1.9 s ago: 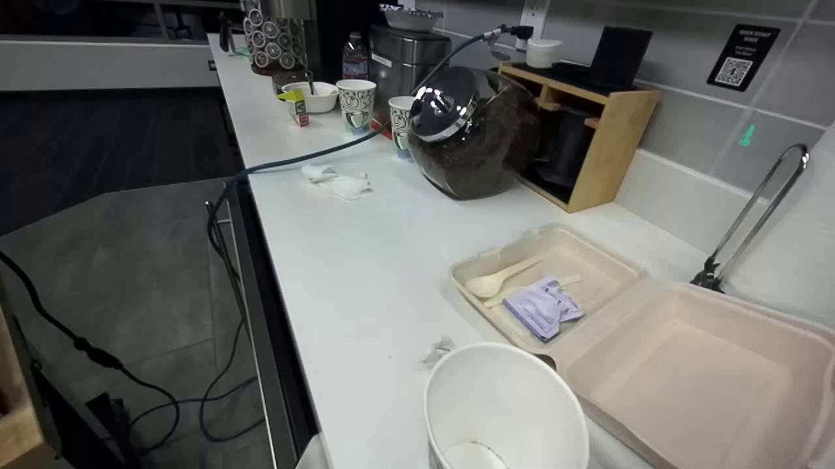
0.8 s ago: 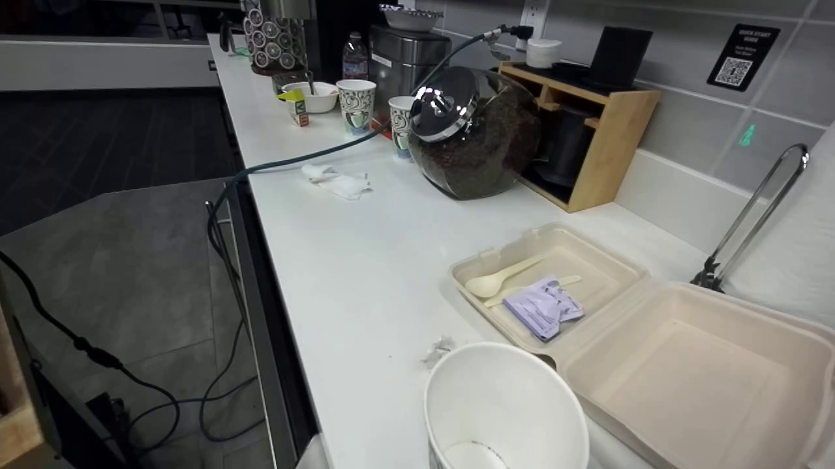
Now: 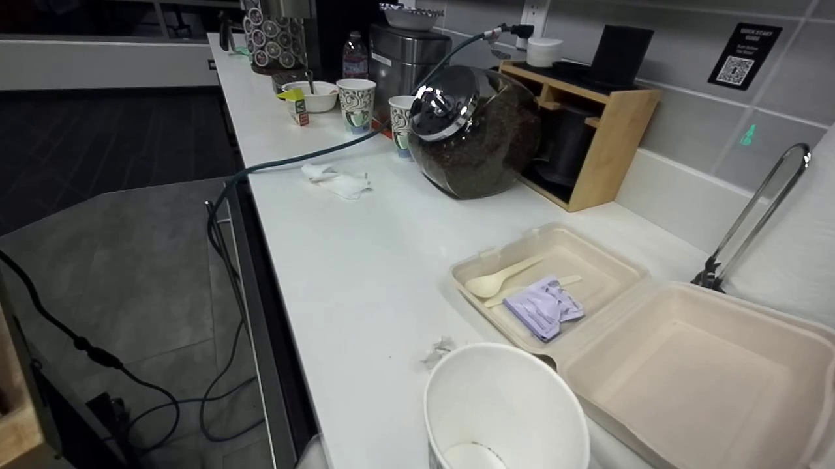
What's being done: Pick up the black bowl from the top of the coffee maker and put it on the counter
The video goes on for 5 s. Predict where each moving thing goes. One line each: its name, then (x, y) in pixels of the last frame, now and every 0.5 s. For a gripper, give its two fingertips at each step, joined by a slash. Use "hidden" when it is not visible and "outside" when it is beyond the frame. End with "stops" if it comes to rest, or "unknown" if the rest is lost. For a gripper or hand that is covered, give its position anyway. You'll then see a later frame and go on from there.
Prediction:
black rectangular bowl: hidden hidden hidden hidden hidden hidden hidden hidden hidden (200, 26) (192, 50)
gripper: outside outside outside outside outside outside outside outside outside (166, 37)/(168, 35) (160, 53)/(162, 52)

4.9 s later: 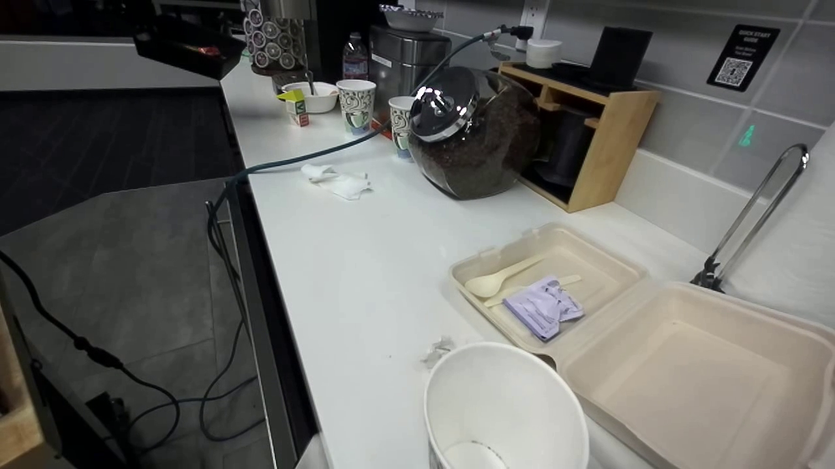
black rectangular bowl: (190, 48) (199, 59) (208, 68) (220, 76) (234, 88) (242, 92) (248, 95) stops
yellow packet: (291, 95) (291, 95) (291, 95) (291, 95) (291, 95) (291, 95) (291, 95) (290, 96) (282, 106) (275, 115) (271, 119)
gripper: (160, 50)/(161, 49) (175, 67)/(175, 66) (187, 69)/(187, 68) (206, 78)/(206, 77) (220, 90)/(220, 89) (229, 96)/(229, 94) (235, 99)/(235, 97) (238, 101)/(238, 99) (240, 102)/(240, 101) (244, 101)/(244, 94) (237, 92)/(236, 79)

